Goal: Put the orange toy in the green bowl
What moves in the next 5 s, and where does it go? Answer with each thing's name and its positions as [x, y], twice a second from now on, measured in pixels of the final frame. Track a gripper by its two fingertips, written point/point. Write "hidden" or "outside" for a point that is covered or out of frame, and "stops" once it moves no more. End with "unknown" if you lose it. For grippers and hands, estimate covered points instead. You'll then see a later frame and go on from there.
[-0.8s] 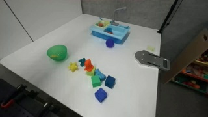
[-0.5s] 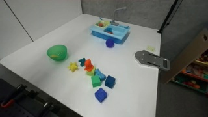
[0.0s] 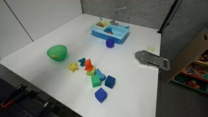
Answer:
orange toy figure: [89, 65] [89, 65] [89, 65] [89, 65] [89, 65] [89, 65] [89, 65] [89, 65] [89, 65] [88, 64] [83, 56]
gripper: outside [61, 4]/[47, 4] [73, 33]/[61, 29] [79, 50]/[68, 45] [81, 54]/[71, 49] [83, 56]/[73, 50] [88, 59]/[78, 54] [92, 62]/[82, 57] [95, 65]/[84, 61] [92, 67]/[87, 65] [85, 56]/[82, 55]

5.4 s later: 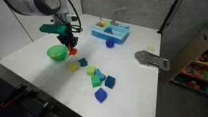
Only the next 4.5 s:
orange toy figure: [72, 50] [62, 50] [61, 50] [57, 47] [59, 48] [62, 51] stops
gripper: [73, 51]/[70, 50] [63, 50]/[60, 50] [62, 50]/[59, 50] [59, 47]/[55, 47] [58, 48]/[54, 49] [61, 45]/[50, 46] [61, 40]/[49, 40] [65, 32]/[53, 30] [56, 20]/[44, 17] outside

